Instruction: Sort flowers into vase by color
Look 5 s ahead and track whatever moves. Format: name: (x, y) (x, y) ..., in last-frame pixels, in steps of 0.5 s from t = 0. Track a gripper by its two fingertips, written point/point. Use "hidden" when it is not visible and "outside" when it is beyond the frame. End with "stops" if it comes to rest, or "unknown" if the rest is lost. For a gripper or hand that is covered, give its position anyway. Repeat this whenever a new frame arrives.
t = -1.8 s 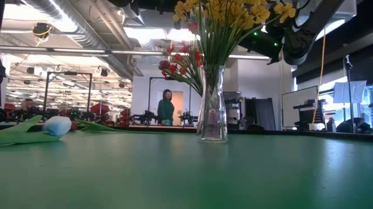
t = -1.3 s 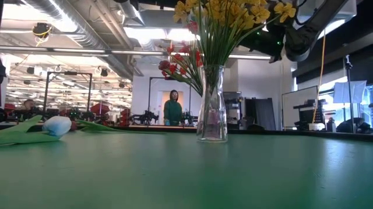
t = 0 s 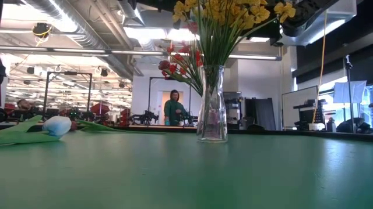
bunch of small red flowers: hidden hidden hidden hidden hidden (227, 20) (227, 28) (225, 40) (225, 50) (224, 39) (224, 45)
robot's left gripper: (210, 12)/(210, 12) (210, 13)/(210, 13) (210, 14)/(210, 14) (209, 16)/(209, 16) (200, 10)/(203, 4) outside (166, 10)/(169, 4) (148, 19)/(151, 15) (147, 28)/(149, 25) stops
robot's right gripper: (200, 21)/(199, 25) (203, 23)/(202, 27) (204, 25)/(204, 29) (204, 29)/(204, 29) (209, 21)/(209, 21) (224, 23)/(224, 24) (226, 50)/(227, 50) (220, 64)/(220, 64) (216, 70)/(216, 70) (218, 59)/(219, 59) (216, 70)/(216, 71)

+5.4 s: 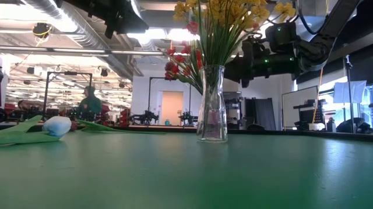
bunch of small red flowers: (225, 50) (225, 60) (230, 66) (231, 66) (232, 66) (232, 66) (232, 66) (232, 66) (233, 66) (235, 66) (237, 66)
robot's left gripper: (145, 32)/(148, 28) (143, 37)/(146, 33) (141, 41)/(144, 38) (129, 65)/(132, 62) (127, 76)/(130, 73) (129, 73)/(132, 70) (79, 82)/(81, 76) (27, 64)/(30, 53) outside outside (46, 110)/(46, 110)
robot's right gripper: (215, 71)/(216, 73) (219, 76)/(221, 83) (243, 66)/(246, 73) (263, 39)/(265, 49) (264, 36)/(265, 48) (264, 49)/(266, 60) stops

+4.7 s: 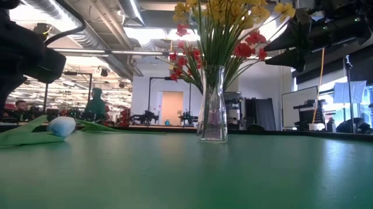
light blue tulip: (35, 132) hidden hidden hidden (198, 18) (199, 22) (199, 24) (199, 24) (199, 29) (200, 35) (202, 39)
robot's left gripper: outside (93, 53)/(93, 53) outside outside outside outside outside outside outside outside outside
robot's right gripper: (264, 49)/(266, 62) (265, 49)/(266, 62) (266, 60)/(268, 71) (265, 58)/(267, 69) stops

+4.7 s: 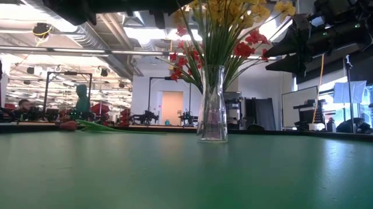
dark red tulip: (98, 127) (98, 127) (98, 127) (98, 127) (98, 127) (98, 127) (98, 127) (98, 128) (98, 127) (97, 114) (96, 83)
robot's left gripper: outside (201, 0)/outside outside outside outside (122, 66)/(127, 65) (108, 107)/(109, 109) (99, 123)/(97, 126) (99, 127)/(98, 128) (94, 117)/(94, 117) (95, 81)/(95, 81)
robot's right gripper: (264, 55)/(266, 67) (264, 55)/(266, 67) (264, 55)/(266, 67) (264, 54)/(266, 67) (265, 53)/(266, 66) (265, 53)/(266, 66) (266, 53)/(265, 65) (266, 52)/(265, 65) (265, 54)/(265, 65) (266, 43)/(266, 55) outside/(272, 8)

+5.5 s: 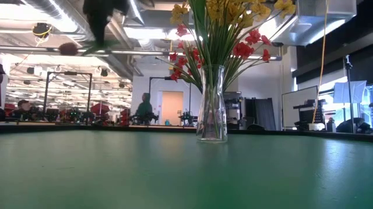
dark red tulip: (94, 48) hidden hidden hidden hidden hidden hidden hidden hidden (255, 18) (259, 34)
robot's left gripper: (101, 46)/(101, 46) (110, 15)/(110, 15) outside outside outside outside outside outside outside outside outside
robot's right gripper: outside outside outside outside outside outside outside outside outside outside (254, 45)/(254, 45)

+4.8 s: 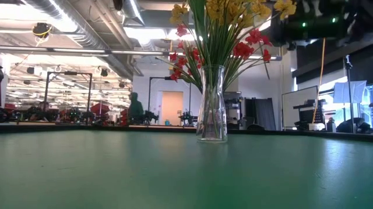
dark red tulip: (261, 28) (254, 42) (239, 44) (220, 42) (210, 49) (210, 49) (206, 49) (203, 56) (200, 63) (200, 64) (194, 62)
bunch of small red flowers: (237, 66) (237, 66) (236, 66) (232, 65) (225, 65) (225, 65) (223, 66) (219, 67) (216, 68) (214, 68) (217, 70)
red flower bouquet with tulip: (191, 71) (191, 71) (191, 71) (190, 72) (189, 73) (189, 73) (188, 73) (187, 73) (186, 73) (185, 71) (175, 67)
pink glass vase: (213, 120) (213, 120) (213, 120) (213, 120) (213, 120) (213, 120) (210, 120) (205, 121) (202, 121) (200, 121) (193, 121)
robot's left gripper: outside (154, 11)/(154, 11) (154, 24)/(154, 24) stops
robot's right gripper: (255, 35)/(255, 35) (250, 49)/(250, 49) (235, 47)/(235, 47) (216, 50)/(216, 50) (208, 62)/(208, 62) (208, 61)/(208, 61) (206, 54)/(206, 54) (203, 68)/(203, 68) (201, 74)/(201, 74) (201, 77)/(201, 78) (202, 76)/(200, 82)

